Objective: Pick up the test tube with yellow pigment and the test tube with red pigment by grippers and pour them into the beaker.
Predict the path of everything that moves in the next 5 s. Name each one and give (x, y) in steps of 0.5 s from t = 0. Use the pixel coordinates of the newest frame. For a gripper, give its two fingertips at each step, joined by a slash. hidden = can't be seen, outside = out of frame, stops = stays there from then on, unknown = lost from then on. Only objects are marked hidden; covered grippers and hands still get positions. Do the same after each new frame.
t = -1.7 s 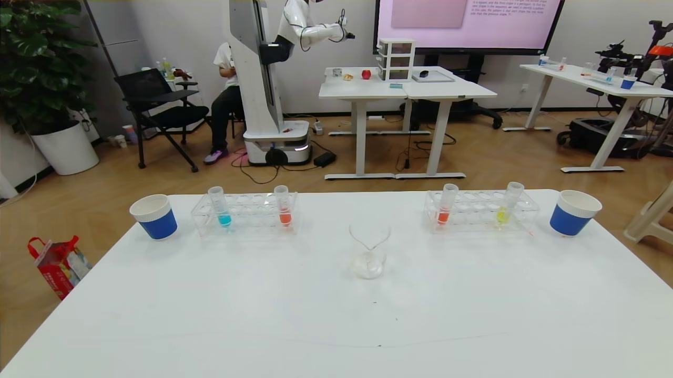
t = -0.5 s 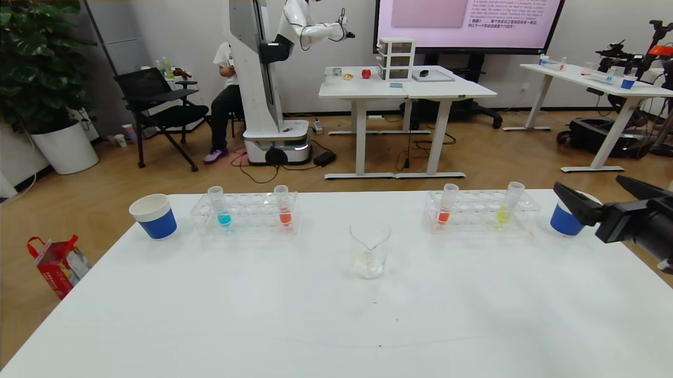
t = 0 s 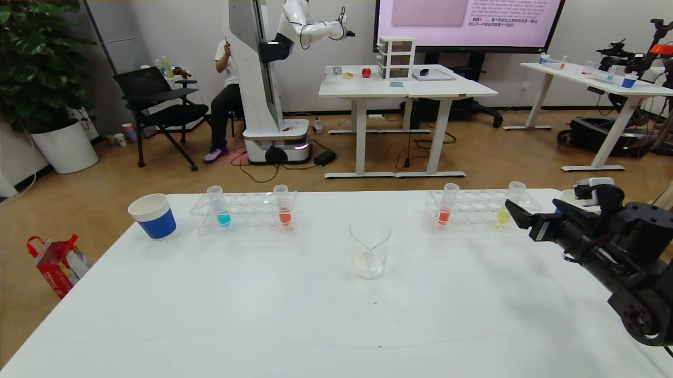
test tube with yellow pigment: (508, 206) (508, 206) (508, 206) (509, 206) (512, 198) (517, 178) (499, 158) (445, 152) (412, 161) (399, 167) (392, 177)
robot's right gripper: (512, 197)/(555, 198) (498, 190)/(537, 190) (491, 185)/(529, 184) (506, 184)/(514, 184) (505, 180)/(515, 180) (516, 150)/(527, 150) (505, 137)/(516, 136) (437, 130)/(446, 125) (397, 150)/(405, 140) (387, 168)/(393, 155) (374, 182)/(378, 168)

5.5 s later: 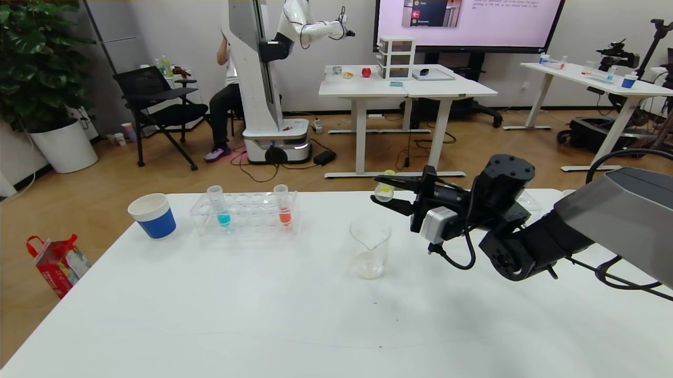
test tube with yellow pigment: (386, 186) (385, 180) (382, 183) (381, 185) (380, 186) (382, 184) (389, 166) (406, 146) (434, 144) (481, 135) (558, 144)
robot's right gripper: (372, 190)/(376, 176) (371, 184)/(374, 171) (368, 190)/(371, 178) (367, 193)/(368, 182) (367, 196)/(367, 187) (367, 197)/(368, 187) (371, 176)/(374, 163) (397, 121)/(408, 111) (418, 125)/(430, 122) (474, 109)/(486, 108) (557, 118)/(569, 118)

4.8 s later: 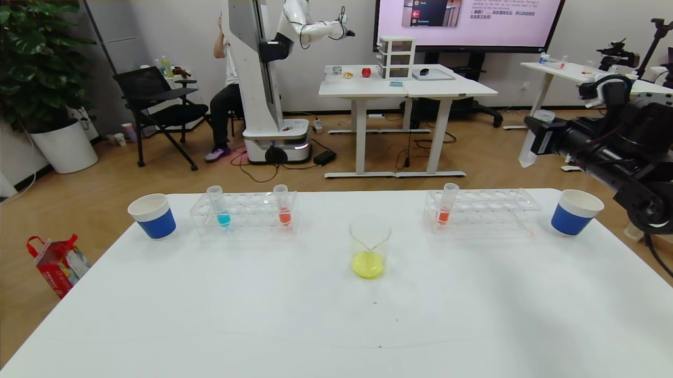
test tube with yellow pigment: (535, 139) (589, 151) (594, 168) (587, 183) (581, 197) (576, 206) stops
robot's right gripper: (528, 114)/(540, 113) (587, 126)/(600, 127) (592, 144)/(604, 145) (587, 161)/(599, 162) (578, 171)/(590, 172) (564, 168)/(608, 170) (558, 157)/(602, 158) (517, 129)/(559, 125) (549, 107)/(602, 101) outside outside

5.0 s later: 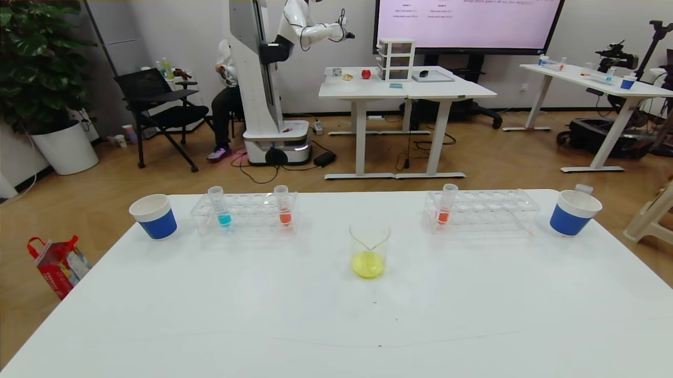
robot's left gripper: outside outside outside outside outside/(65, 267) (133, 189)/(196, 187) (235, 200)/(286, 201) (256, 204)/(302, 205) (265, 191)/(307, 191) (270, 190)/(311, 190) (286, 188)/(295, 188)
robot's right gripper: outside (444, 203)/outside outside stops

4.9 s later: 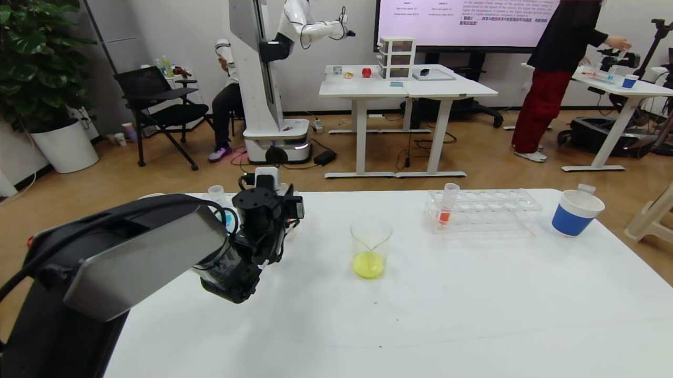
test tube with red pigment: (284, 206) (286, 201) (286, 177) (291, 170) (323, 178) (341, 182) (351, 182) (360, 184) stops
robot's left gripper: (286, 188)/(294, 188) (285, 183)/(297, 184) (282, 157)/(295, 158) (287, 145)/(300, 146) (334, 145)/(345, 152) (360, 175)/(367, 189) (373, 168)/(377, 183) (386, 175)/(387, 191) (387, 184)/(387, 199) stops

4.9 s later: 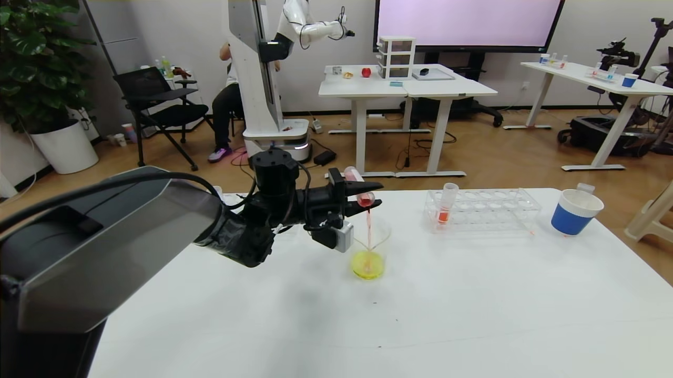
test tube with red pigment: (359, 187) (357, 185) (356, 183) (356, 180) (341, 168) (322, 162) (258, 157) (170, 154) (134, 169) (147, 189) (153, 203)
robot's left gripper: (386, 188)/(385, 201) (384, 189)/(382, 200) (384, 191)/(382, 202) (384, 182)/(382, 195) (355, 139)/(364, 151) (325, 145)/(338, 147) (272, 134)/(285, 134) (154, 127)/(167, 126) (126, 143)/(140, 141) (144, 168)/(156, 167) (150, 178)/(162, 177)

